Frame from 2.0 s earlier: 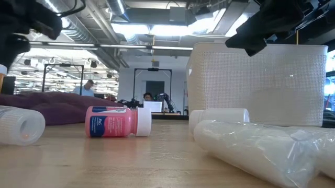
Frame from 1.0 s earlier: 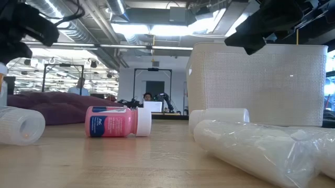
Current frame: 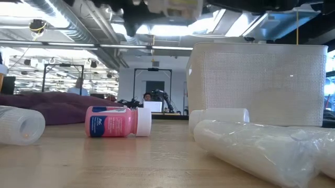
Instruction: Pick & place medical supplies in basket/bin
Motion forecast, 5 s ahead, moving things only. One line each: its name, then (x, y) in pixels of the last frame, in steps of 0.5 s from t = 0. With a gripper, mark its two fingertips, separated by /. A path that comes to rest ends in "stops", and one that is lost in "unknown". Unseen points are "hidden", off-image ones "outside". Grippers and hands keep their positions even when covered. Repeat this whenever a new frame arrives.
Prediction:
white pill bottle with printed label: (178, 6) (191, 44) (199, 47) (203, 57) (208, 50) (214, 43) (218, 39) (218, 40) (220, 40) (212, 27) hidden
robot's left gripper: (168, 15)/outside (180, 51)/(181, 37) (188, 53)/(185, 42) (191, 58)/(188, 52) (206, 41)/(205, 36) (208, 37)/(207, 31) (204, 41)/(201, 35) (204, 41)/(202, 34) (203, 34)/(200, 25) (177, 18)/(175, 8) (169, 7)/outside
robot's right gripper: (212, 3)/(208, 4) (215, 23)/(212, 23) (217, 18)/(213, 33) outside/(210, 18) (222, 8)/(215, 34) (214, 39)/(209, 58) (208, 39)/(205, 53) (209, 37)/(206, 52) (212, 42)/(209, 55) (205, 31)/(201, 44) outside

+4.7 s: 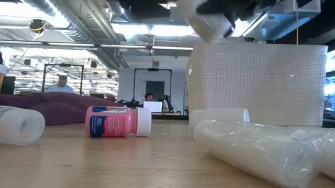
white pill bottle with printed label: (206, 19) hidden hidden hidden hidden hidden (183, 15) (177, 34) (175, 35) (172, 36) (176, 28)
robot's left gripper: (170, 14)/(168, 2) (178, 10)/outside outside outside outside outside (188, 37)/(188, 26) (179, 57)/(178, 48) (175, 65)/(172, 58) (176, 61)/(174, 54) (180, 52)/(178, 44)
robot's right gripper: (196, 14)/(192, 27) outside outside outside outside outside outside/(210, 13) (193, 8)/(193, 25) (179, 20)/(182, 34) (176, 10)/(179, 30) (176, 6)/(179, 31)

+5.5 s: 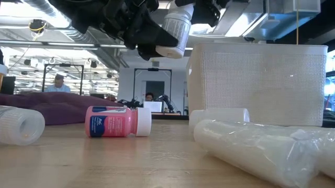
white pill bottle with printed label: (175, 29) (175, 30) (189, 24) (202, 19) (213, 15) hidden hidden hidden hidden hidden hidden
robot's left gripper: (180, 54)/(177, 45) (180, 54)/(177, 45) (176, 53)/(172, 42) (156, 30)/(154, 19) (155, 28)/(152, 16) (150, 37)/(147, 26) stops
robot's right gripper: (176, 10)/(178, 28) (177, 13)/(177, 24) (180, 15)/(179, 26) outside (211, 19)/(216, 22) (222, 57)/(227, 59) (224, 80)/(229, 82) (230, 94)/(236, 96) (229, 94)/(236, 96) (224, 83)/(231, 86) (212, 34)/(217, 39)

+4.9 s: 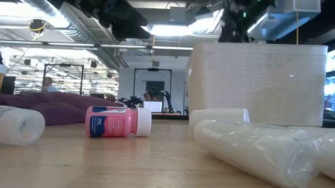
robot's right gripper: (216, 47)/(222, 51) outside outside/(216, 11) (306, 8)/(274, 31) outside/(333, 8) outside/(313, 22) outside/(304, 33) outside/(322, 90) outside/(322, 108) outside outside

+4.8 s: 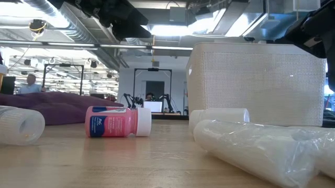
robot's left gripper: (150, 36)/(148, 24) (150, 36)/(148, 24) (150, 37)/(148, 24) (150, 36)/(148, 24) (150, 36)/(147, 25) (150, 36)/(147, 25) (150, 36)/(147, 25) (150, 36)/(147, 25) (150, 36)/(148, 24) (149, 24)/(141, 7) (132, 15)/outside
robot's right gripper: outside outside/(334, 68) outside (232, 2)/(235, 8) (228, 47)/(233, 50) (230, 90)/(236, 92) (229, 104)/(235, 106) (230, 105)/(237, 107) (228, 96)/(237, 99) (220, 24)/(223, 34) outside/(222, 2)

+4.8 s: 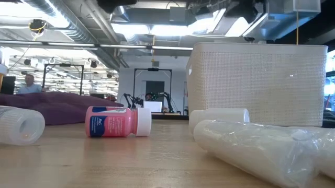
pink medicine bottle: (118, 122) (118, 122) (118, 122) (118, 122) (118, 122) (118, 121) (118, 121) (118, 121) (117, 121) (113, 121) (109, 120)
robot's left gripper: (137, 2)/outside (133, 28)/(127, 16) (136, 64)/(130, 59) (150, 63)/(149, 57) (181, 99)/(182, 95) (196, 124)/(200, 131) (194, 120)/(200, 127) (193, 116)/(198, 125) (192, 117)/(196, 126) (189, 117)/(193, 127) (183, 112)/(187, 120)
robot's right gripper: outside/(225, 18) outside/(220, 6) (228, 56)/(217, 74) (238, 127)/(231, 125) (237, 133)/(230, 131) (233, 129)/(227, 129) (229, 120)/(221, 124) (244, 122)/(225, 120) (245, 125)/(224, 123) (245, 129)/(225, 124) (245, 143)/(224, 134)

